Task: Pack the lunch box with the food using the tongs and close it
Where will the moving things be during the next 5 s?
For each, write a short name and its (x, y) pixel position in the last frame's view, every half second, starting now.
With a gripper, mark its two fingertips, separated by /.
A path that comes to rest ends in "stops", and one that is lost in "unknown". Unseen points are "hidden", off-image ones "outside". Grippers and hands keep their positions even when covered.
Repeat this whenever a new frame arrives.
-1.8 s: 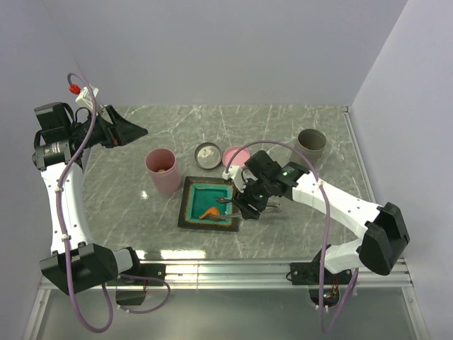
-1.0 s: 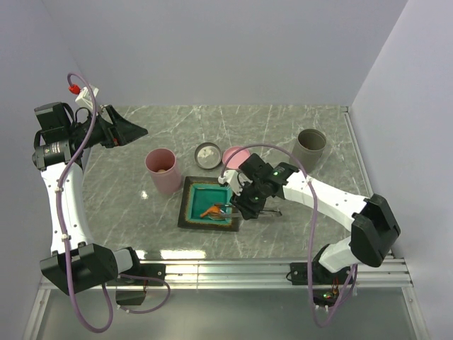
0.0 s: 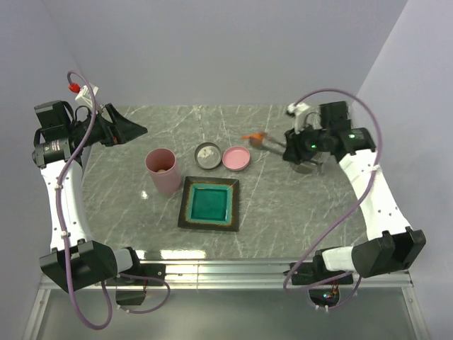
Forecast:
orange food piece: (255, 137) (283, 134) (311, 131) hidden hidden hidden hidden hidden hidden hidden hidden
metal tongs: (285, 151) (312, 150) (339, 149) (338, 147) (303, 165) (253, 195) (227, 198) (224, 199) stops
robot's right gripper: (284, 157)/(291, 152) (336, 147)/(345, 144) (338, 153)/(347, 150) (335, 153)/(348, 149) (305, 166)/(314, 157) (256, 204)/(259, 191) (227, 207)/(229, 192) (226, 211)/(229, 195) (228, 213)/(230, 194) (227, 206)/(230, 186) (244, 170)/(246, 150)

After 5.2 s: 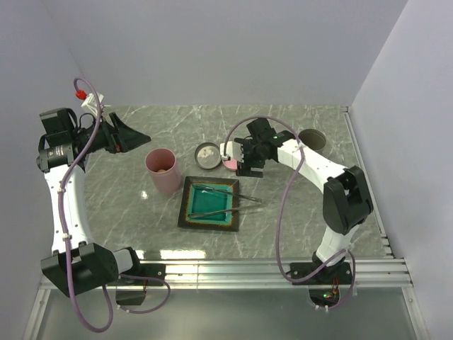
pink lid: (236, 158) (237, 156) (238, 154) (240, 138) (241, 100) (205, 115) (190, 119) (185, 118) (184, 119) (179, 116) (169, 112)
robot's left gripper: (138, 138)/(150, 137) (138, 138)/(150, 139) (138, 139)/(150, 140) (136, 136)/(149, 136) (134, 125)/(146, 126) (164, 126)/(168, 122) (174, 125)/(177, 120) (177, 127)/(178, 122) (179, 127)/(179, 125) (176, 127)/(176, 127) (163, 114)/(163, 114)
robot's right gripper: (248, 174)/(247, 154) (246, 176)/(243, 159) (243, 168)/(242, 160) (243, 164)/(243, 164) (236, 114)/(236, 114) (204, 128)/(204, 128) (184, 134)/(184, 134) (182, 136)/(182, 136) (180, 136)/(180, 136) (179, 141)/(182, 133) (201, 132)/(210, 119)

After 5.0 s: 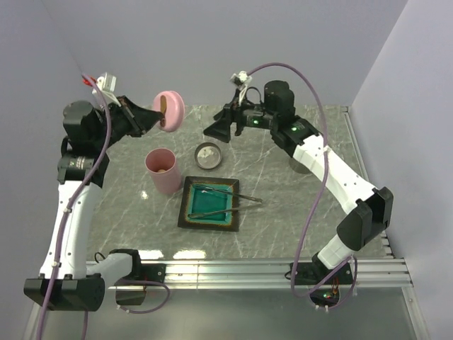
pink lid: (168, 111) (157, 141) (159, 152) (161, 159) stops
robot's left gripper: (161, 113)/(161, 113) (152, 141)/(152, 141) (157, 148)/(157, 148) (160, 155)/(160, 155) (160, 158)/(160, 158) (161, 158)/(161, 158) (162, 160)/(162, 161) (157, 157)/(169, 159) (179, 131)/(190, 138) (215, 154)/(223, 162) (220, 155)/(227, 161)
robot's right gripper: (203, 131)/(213, 118) (229, 134)/(243, 120) (232, 140)/(246, 126) (233, 143)/(248, 128) (233, 143)/(248, 129) (233, 143)/(248, 128) (234, 145)/(248, 130) (233, 147)/(247, 133) (257, 130)/(273, 123) (287, 136)/(304, 135) (289, 137)/(306, 136)

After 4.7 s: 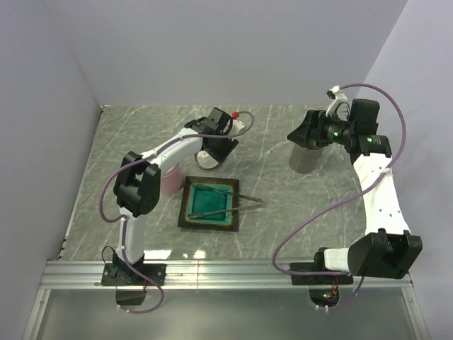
grey lid: (208, 156) (208, 156) (209, 156) (209, 153) (192, 112) (202, 96) (205, 95) (208, 96) (209, 97) (224, 98) (265, 103)
robot's left gripper: (216, 153)/(225, 161) (219, 158)/(225, 162) (218, 163)/(222, 166) (220, 163)/(220, 163) (207, 115)/(207, 115) (206, 101)/(206, 101) (205, 100)/(205, 100) (214, 104)/(214, 104) (217, 106)/(217, 106) (216, 107)/(219, 112) (198, 97)/(212, 106)
robot's right gripper: (289, 136)/(306, 134) (290, 138)/(306, 137) (290, 138)/(306, 138) (287, 140)/(303, 140) (285, 114)/(295, 117) (241, 102)/(245, 106) (224, 91)/(224, 99) (215, 90)/(213, 98) (214, 90)/(213, 94) (218, 92)/(218, 92) (268, 91)/(268, 91)

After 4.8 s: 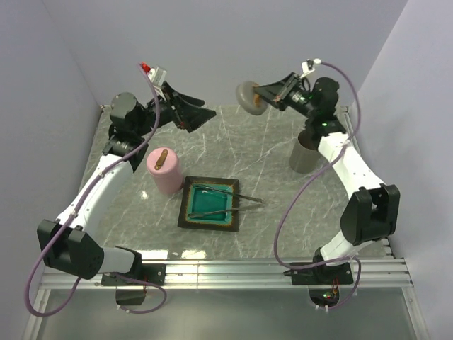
pink lid: (163, 161) (163, 161) (163, 161) (163, 161) (163, 161) (163, 161) (163, 161) (163, 161) (163, 161) (164, 160) (171, 151)
grey lid: (252, 98) (292, 113) (318, 129) (313, 137) (312, 138) stops
pink cylindrical container: (166, 173) (166, 173) (166, 173) (166, 173) (166, 173) (166, 173) (166, 173) (166, 173) (166, 173) (166, 171) (173, 162)
robot's left gripper: (204, 102)/(215, 111) (176, 107)/(196, 114) (157, 117)/(177, 120) (150, 122)/(169, 124) (151, 129)/(169, 129) (147, 130)/(165, 128) (143, 134)/(159, 131) (116, 158)/(132, 155) (124, 181)/(138, 192) (142, 170)/(153, 183) (152, 158)/(163, 169)
robot's right gripper: (254, 89)/(254, 89) (314, 103)/(314, 103) (315, 123)/(315, 123) (315, 128)/(315, 128) (312, 132)/(312, 132) (312, 134)/(312, 134) (311, 133)/(313, 134) (310, 130)/(323, 135) (311, 131)/(326, 136) (313, 131)/(330, 134) (331, 148)/(352, 146)

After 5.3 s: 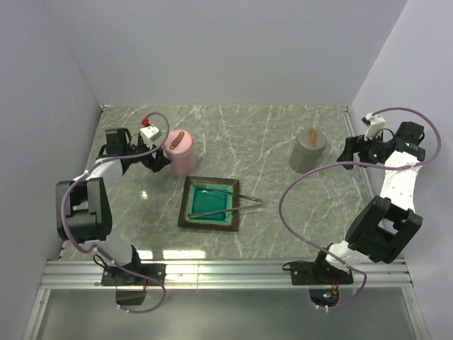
pink lid: (178, 143) (183, 137) (183, 137) (188, 137) (197, 137) (206, 138) (214, 136) stops
grey lid: (311, 141) (311, 141) (310, 141) (302, 140) (285, 138) (268, 137) (253, 137) (247, 138) stops
pink cylindrical container: (180, 154) (185, 150) (185, 149) (190, 149) (199, 149) (208, 149) (214, 148) stops
grey cylindrical container: (308, 151) (308, 151) (307, 151) (298, 150) (283, 149) (267, 148) (252, 148) (246, 149) stops
robot's left gripper: (160, 150)/(171, 161) (165, 144)/(176, 155) (165, 143)/(176, 155) (170, 143)/(178, 157) (186, 143)/(191, 159) (196, 146)/(199, 162) (203, 144)/(206, 160) (203, 141)/(208, 157) (191, 142)/(198, 158) (162, 118)/(180, 129) (151, 139)/(173, 143)
robot's right gripper: (338, 160)/(358, 155) (333, 174)/(344, 158) (322, 172)/(328, 153) (311, 165)/(314, 146) (292, 161)/(293, 143) (274, 158)/(274, 141) (260, 159)/(259, 142) (259, 164)/(258, 148) (281, 146)/(287, 129) (298, 125)/(316, 114) (295, 147)/(316, 144)

